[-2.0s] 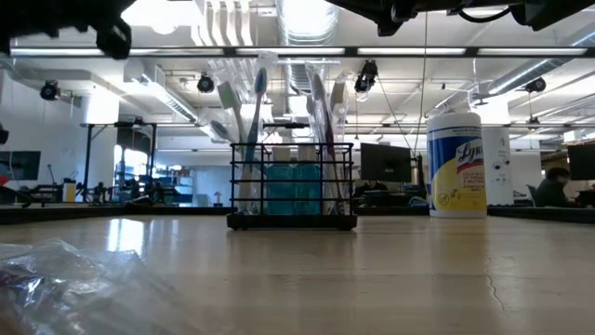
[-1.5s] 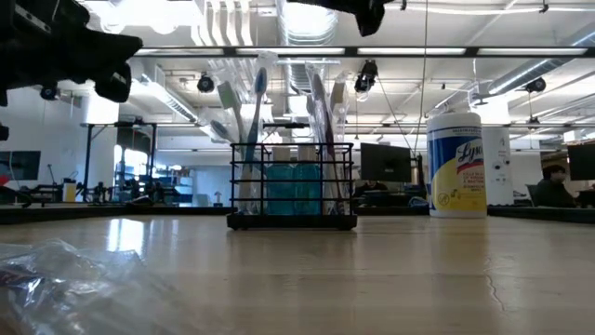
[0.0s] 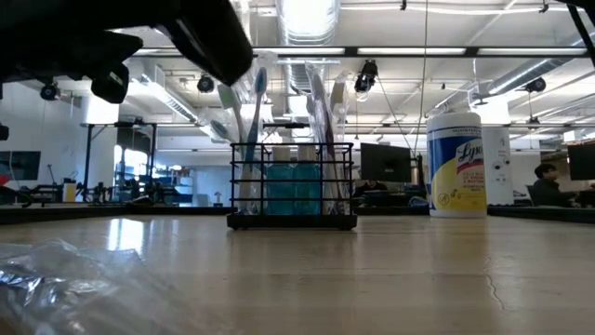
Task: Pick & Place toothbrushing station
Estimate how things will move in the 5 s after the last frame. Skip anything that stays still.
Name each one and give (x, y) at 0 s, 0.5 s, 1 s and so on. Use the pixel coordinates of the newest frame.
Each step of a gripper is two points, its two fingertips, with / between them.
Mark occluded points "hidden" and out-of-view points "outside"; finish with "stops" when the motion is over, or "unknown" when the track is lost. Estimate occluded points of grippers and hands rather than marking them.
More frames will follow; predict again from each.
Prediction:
plastic-wrapped dark toothbrush: (51, 288) (51, 288) (60, 290) (127, 250) (130, 69) hidden (335, 5) (345, 15) (351, 22) stops
robot's left gripper: (140, 53)/(140, 53) (141, 67)/(141, 67) (141, 72)/(141, 71) (141, 71)/(141, 71) (141, 71)/(141, 71) (142, 71)/(141, 71) (142, 64)/(142, 64) (166, 37)/(166, 36) (251, 40)/(248, 34) (299, 6)/outside (319, 2)/outside
robot's right gripper: outside outside/(17, 161) outside/(93, 274) (127, 279)/(134, 278) (138, 52)/(140, 53) outside outside outside (343, 9)/(343, 9) (341, 14)/(341, 14) (339, 15)/(339, 15)

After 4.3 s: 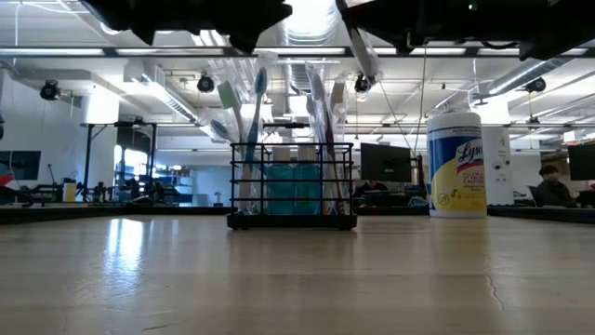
plastic-wrapped dark toothbrush: (351, 23) (350, 25) (348, 26) (346, 27) (338, 27) (316, 35) (319, 85) (323, 99) (327, 113) (330, 126) (330, 132)
robot's left gripper: (285, 13)/(279, 3) outside outside outside outside outside (309, 47)/(309, 46) (323, 87)/(323, 87) (328, 107)/(329, 106) (322, 83)/(324, 77) (317, 71)/(319, 64)
robot's right gripper: (342, 16)/(342, 16) (339, 16)/(340, 16) (339, 15)/(339, 15) (339, 16)/(339, 17) (338, 25)/(340, 33) (351, 30)/(353, 39) (355, 31)/(357, 40) stops

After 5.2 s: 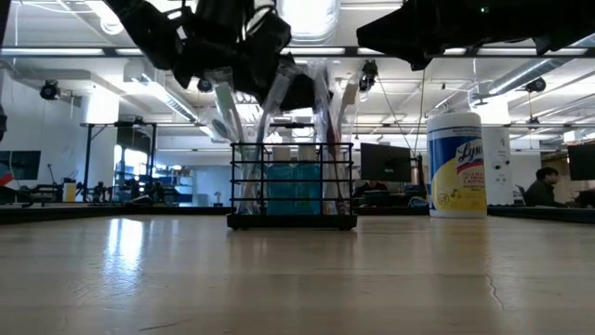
plastic-wrapped dark toothbrush: (330, 134) (333, 132) (335, 131) (335, 140) (334, 146) stops
robot's left gripper: (323, 95)/(325, 90) (327, 93)/(329, 89) (327, 96)/(331, 85) (325, 97)/(331, 88) (319, 84)/(322, 73) (262, 20)/(256, 6) (174, 15)/(172, 13) (170, 46)/(170, 46) (163, 41)/(163, 41) (159, 69)/(159, 69) (146, 88)/(146, 88)
robot's right gripper: (356, 35)/(357, 41) (356, 35)/(357, 41) (353, 26)/(354, 34) (312, 49)/(316, 53) (316, 69)/(320, 71) (316, 63)/(320, 64) outside outside (420, 18)/(420, 18) (435, 49)/(435, 49) (434, 71)/(434, 72)

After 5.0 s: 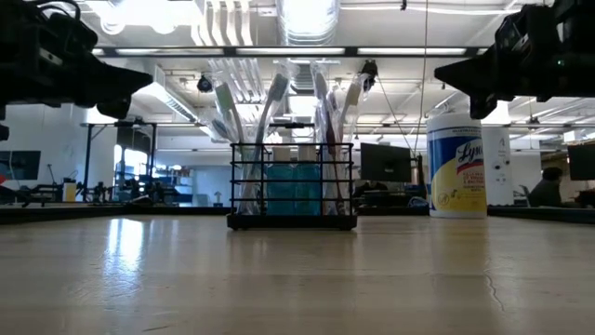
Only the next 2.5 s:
robot's right gripper: (434, 71)/(434, 72) (430, 84)/(430, 85) stops

